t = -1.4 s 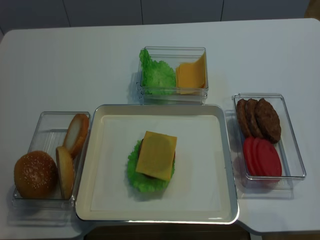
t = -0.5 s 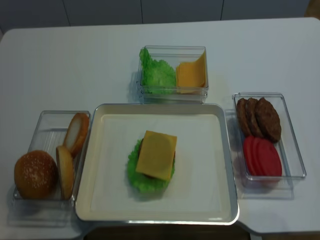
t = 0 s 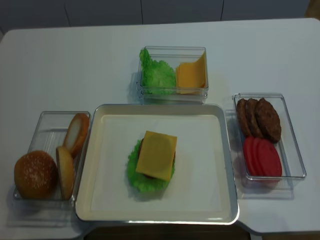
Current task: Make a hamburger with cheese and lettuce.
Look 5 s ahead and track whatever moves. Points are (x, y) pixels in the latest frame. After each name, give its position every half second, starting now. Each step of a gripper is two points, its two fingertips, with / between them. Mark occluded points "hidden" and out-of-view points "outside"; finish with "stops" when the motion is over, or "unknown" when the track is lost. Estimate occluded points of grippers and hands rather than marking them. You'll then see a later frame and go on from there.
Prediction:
black robot gripper: outside outside (31, 199)/(7, 215) (44, 184)/(20, 195) (63, 172)/(38, 182) (70, 169)/(45, 178) (73, 167)/(49, 176) (75, 168)/(52, 176) (74, 171)/(50, 178) (72, 172)/(50, 179) (71, 173)/(51, 180)

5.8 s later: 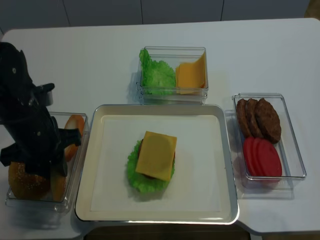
sesame top bun: (58, 175) (58, 167) (61, 163) (72, 156) (84, 149) (101, 140) (134, 120) (146, 119) (151, 125) (156, 131) (159, 136)
black robot gripper: (65, 175)/(49, 179) (65, 165)/(49, 167) (68, 161)/(51, 163) (79, 155)/(62, 158) (89, 148)/(73, 153) (105, 140)/(89, 147) (133, 118)/(120, 126) (146, 116)/(133, 124) (151, 121)/(138, 129) (156, 127)/(143, 135) (159, 132)/(146, 139)

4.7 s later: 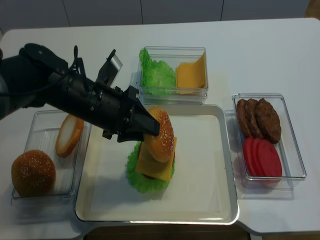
sesame top bun: (158, 134) (159, 137) (159, 140) (159, 143) (159, 145) (158, 147) (158, 150) (159, 156) stops
burger stack with cheese and lettuce: (153, 161) (152, 162) (152, 163) (152, 163) (152, 164) (151, 164) (153, 165) (158, 167) stops
black robot gripper: (158, 130)/(146, 137) (159, 133)/(146, 140) (159, 136)/(146, 143) (159, 138)/(146, 145) (158, 140)/(145, 147) (157, 142)/(143, 150) (154, 146)/(141, 154) (149, 155)/(137, 164) (148, 134)/(133, 142) (123, 134)/(106, 138) (86, 146)/(70, 153)

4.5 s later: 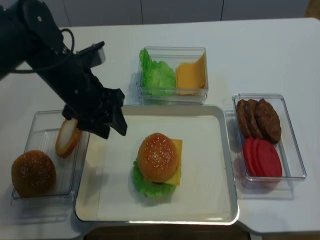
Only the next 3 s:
black robot gripper: (125, 133)/(107, 137) (87, 146)/(72, 152) (50, 158)/(37, 167) (13, 171)/(1, 182) outside outside outside

